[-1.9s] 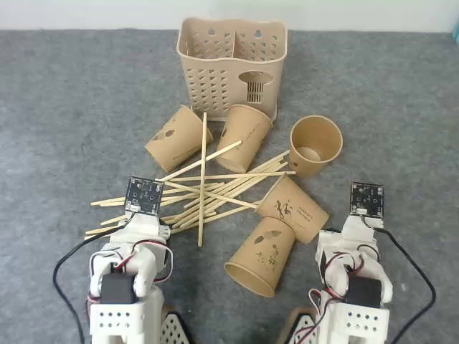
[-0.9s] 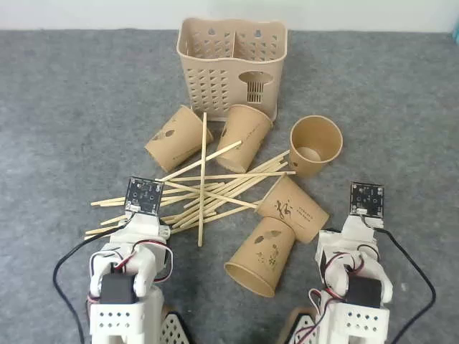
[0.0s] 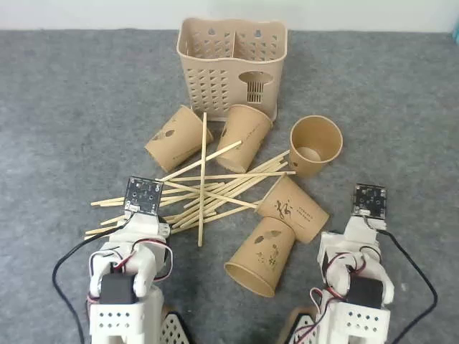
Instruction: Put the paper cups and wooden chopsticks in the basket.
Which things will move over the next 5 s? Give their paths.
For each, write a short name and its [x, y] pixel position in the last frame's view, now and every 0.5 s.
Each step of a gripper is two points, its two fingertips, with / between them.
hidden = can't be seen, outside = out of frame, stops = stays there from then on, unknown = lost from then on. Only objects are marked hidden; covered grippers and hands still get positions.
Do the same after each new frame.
brown paper cup: [315, 145] [315, 145] [315, 145] [315, 145] [315, 145] [315, 128] [315, 84] [315, 40] [285, 23] [264, 29] [260, 40]
left gripper: [148, 223]/[158, 223] [125, 195]/[136, 192] [114, 174]/[134, 169] [123, 173]/[144, 169] [124, 175]/[145, 171] stops
right gripper: [340, 232]/[350, 234] [352, 215]/[364, 217] [369, 195]/[386, 200] [366, 175]/[391, 179] [341, 156]/[366, 161] [325, 131]/[346, 136] [328, 94]/[345, 98] [331, 56]/[343, 60] [304, 40]/[314, 43] [296, 54]/[311, 57] [315, 80]/[337, 85]

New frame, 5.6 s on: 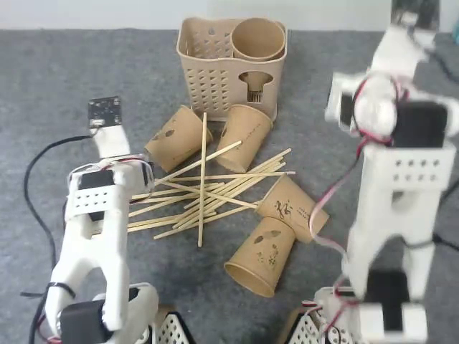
brown paper cup: [179, 138] [179, 138] [179, 138] [177, 139] [169, 143] [163, 148] [160, 147] [160, 146] [160, 146] [157, 143] [154, 138]
brown paper cup: [261, 257] [261, 257] [252, 254] stops
wooden chopstick: [202, 179] [202, 179] [202, 179] [200, 179] [191, 180] [187, 186] [185, 164] [208, 191] [214, 199] stops
left gripper: [125, 178]/[146, 174] [129, 152]/[154, 149] [159, 130]/[184, 125] [169, 129]/[196, 122] [172, 127]/[185, 123] [169, 125]/[178, 123] [168, 104]/[177, 102] [214, 132]/[230, 133] [187, 132]/[211, 133] [173, 133]/[193, 134] [167, 135]/[182, 137]
right gripper: [339, 111]/[369, 118] [327, 201]/[351, 201] [321, 207]/[343, 206] stops

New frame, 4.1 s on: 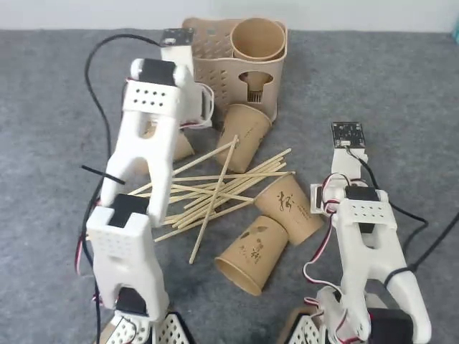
brown paper cup: [160, 146] [157, 142] [153, 137] [153, 136] [172, 134] [180, 136] [182, 136] [180, 137] [175, 134] [183, 126] [177, 187]
wooden chopstick: [214, 199] [214, 199] [214, 199] [214, 199] [214, 199] [214, 199] [214, 199] [214, 199] [214, 199] [214, 199] [224, 206]
left gripper: [178, 130]/[202, 130] [172, 133]/[191, 134] [166, 136]/[179, 138] [165, 136]/[176, 139] [165, 119]/[181, 121] [180, 121]/[198, 125] [191, 132]/[206, 136] [194, 133]/[206, 137] [182, 130]/[192, 132] [177, 111]/[189, 110] [141, 111]/[157, 107]

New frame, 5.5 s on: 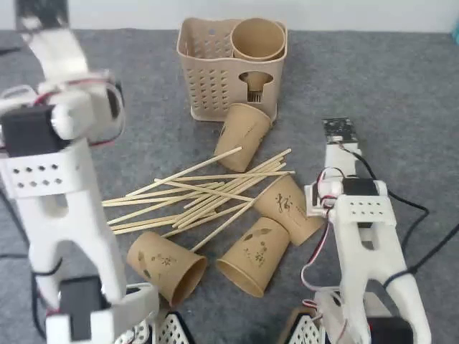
brown paper cup: [168, 267] [169, 265] [169, 265] [168, 265] [163, 262] [162, 261] [163, 259] [175, 267] [183, 274] stops
brown paper cup: [254, 257] [253, 265] [252, 269] [240, 271] [254, 264] [258, 261] [254, 238] [262, 179] [270, 118] [268, 65] [266, 25]
brown paper cup: [289, 209] [285, 211] [286, 210] [285, 210] [286, 210] [291, 206] [296, 203] stops
wooden chopstick: [184, 172] [184, 172] [184, 172] [184, 172] [184, 172] [184, 172] [182, 172] [187, 187] [191, 196] stops
left gripper: [97, 116]/[118, 107] [104, 192]/[126, 196] [115, 230]/[135, 242] [118, 229]/[137, 242] [117, 226]/[133, 237] [117, 224]/[132, 236] [118, 223]/[133, 233] [117, 217]/[136, 221] [115, 214]/[138, 214] stops
right gripper: [316, 206]/[338, 203] [298, 231]/[319, 219] [247, 279]/[257, 258] [232, 285]/[240, 263] [236, 279]/[241, 266] [250, 263]/[255, 254] [260, 238]/[266, 230] [280, 189]/[288, 182] [290, 132]/[299, 128] [288, 81]/[298, 79] [288, 41]/[300, 42]

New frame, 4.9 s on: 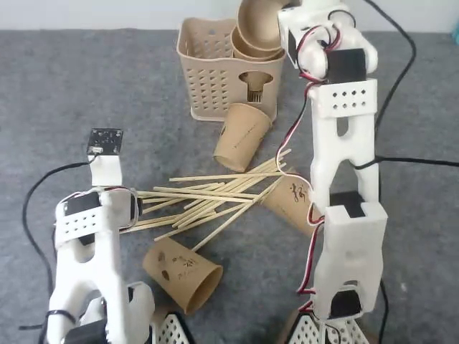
brown paper cup: [267, 23] [263, 32] [259, 42] [257, 46] stops
left gripper: [115, 214]/[138, 214] [115, 214]/[138, 214] [115, 214]/[138, 214] [115, 214]/[138, 214] [107, 201]/[131, 202] [128, 204]/[149, 214] [149, 219]/[166, 237] [156, 232]/[167, 253] [161, 243]/[168, 267] [158, 248]/[166, 275] [159, 244]/[169, 269]
right gripper: [286, 39]/[296, 40] [296, 47]/[313, 49] [306, 56]/[330, 57] [318, 94]/[348, 96] [327, 161]/[355, 163] [328, 198]/[352, 198] [328, 203]/[350, 202] stops

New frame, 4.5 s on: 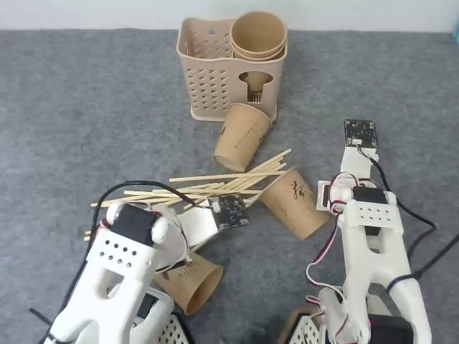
left gripper: [158, 248]/[166, 275] [159, 244]/[169, 269] [161, 239]/[171, 263] [162, 235]/[174, 257] [171, 240]/[177, 264] [174, 219]/[186, 238] [118, 171]/[138, 175] [76, 193]/[95, 192] [32, 222]/[50, 210] [0, 249]/[12, 235] [4, 246]/[19, 231]
right gripper: [329, 202]/[351, 203] [329, 203]/[351, 203] [328, 203]/[350, 204] [328, 204]/[350, 204] [326, 204]/[348, 204] [328, 204]/[350, 205] [318, 215]/[339, 212] [264, 273]/[274, 249] [212, 279]/[217, 250] [205, 270]/[199, 240] [204, 271]/[199, 242]

